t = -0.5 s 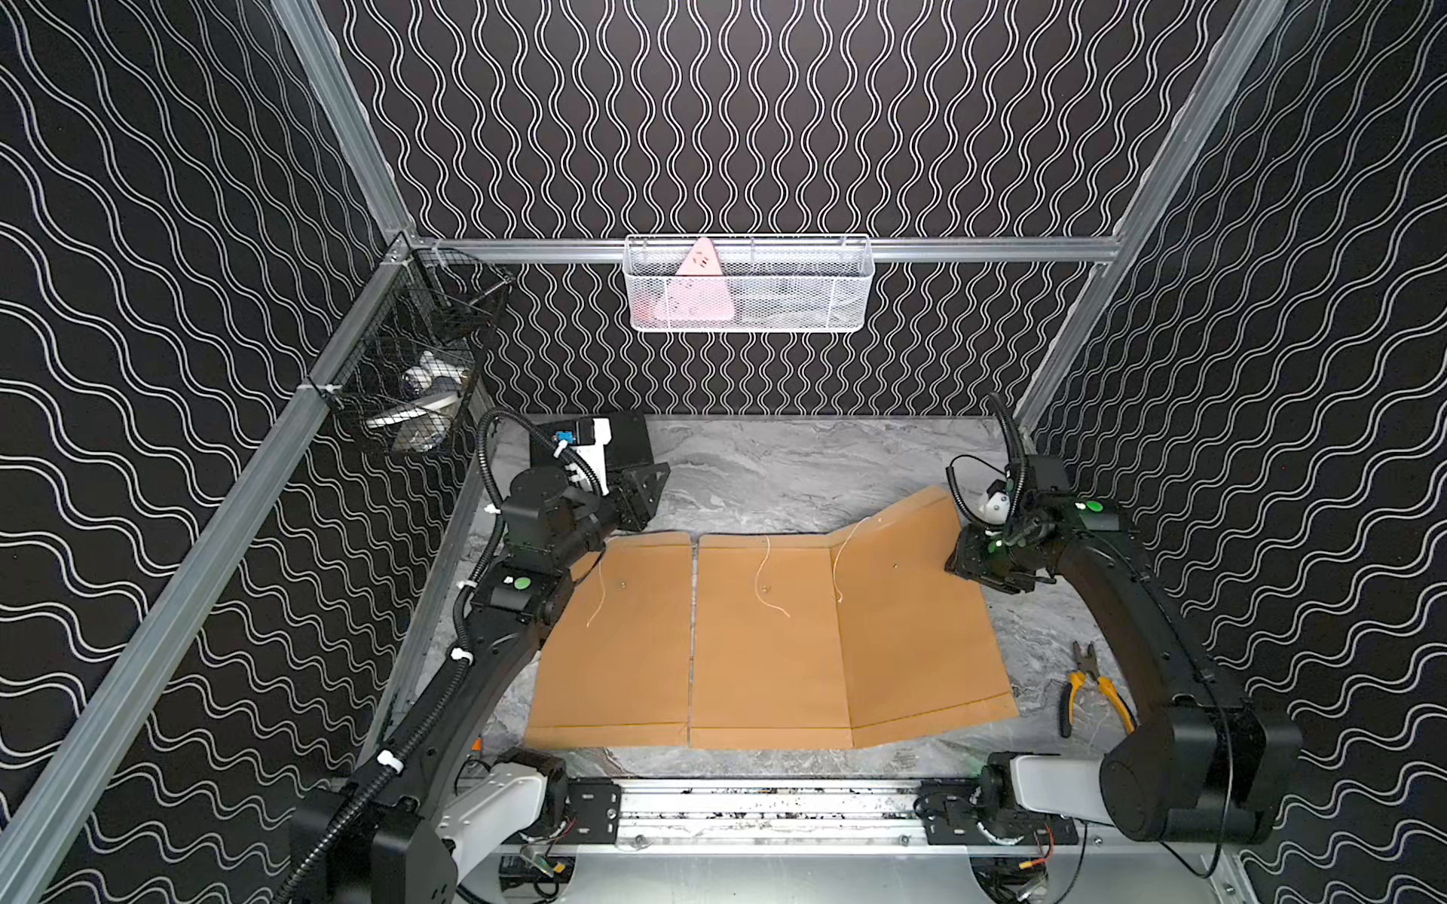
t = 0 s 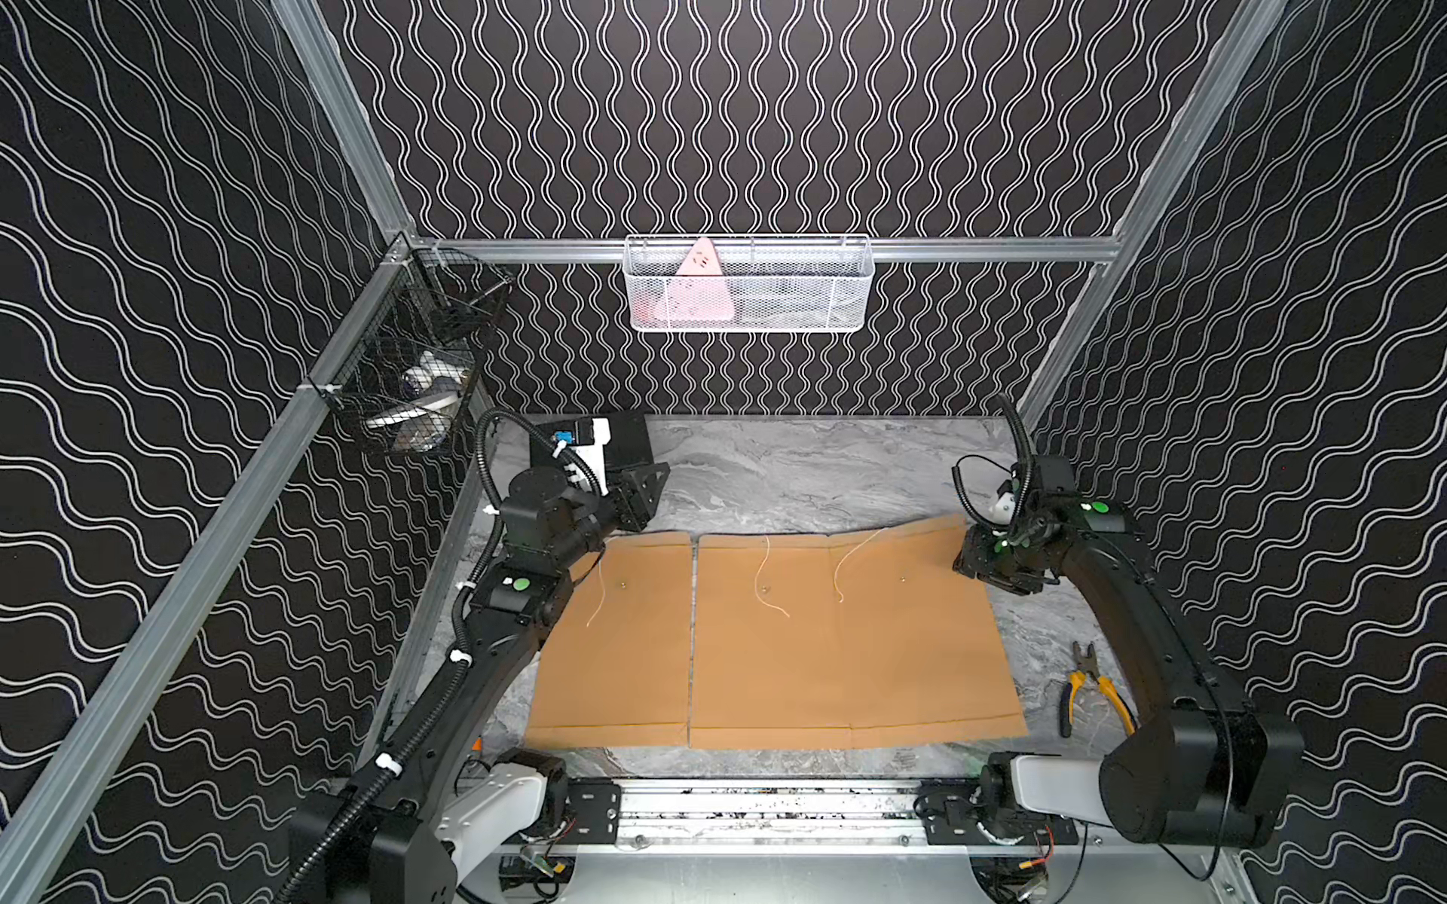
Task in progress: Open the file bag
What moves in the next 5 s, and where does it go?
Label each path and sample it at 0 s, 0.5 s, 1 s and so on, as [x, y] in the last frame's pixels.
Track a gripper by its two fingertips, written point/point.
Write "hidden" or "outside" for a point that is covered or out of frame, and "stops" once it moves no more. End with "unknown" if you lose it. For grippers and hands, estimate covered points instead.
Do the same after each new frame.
robot's left gripper: [649, 466]/[668, 467] [649, 466]/[668, 467] [645, 473]/[668, 473] [632, 519]/[683, 518] [621, 542]/[674, 540] [605, 543]/[662, 543] [584, 540]/[643, 542] [573, 544]/[629, 547] stops

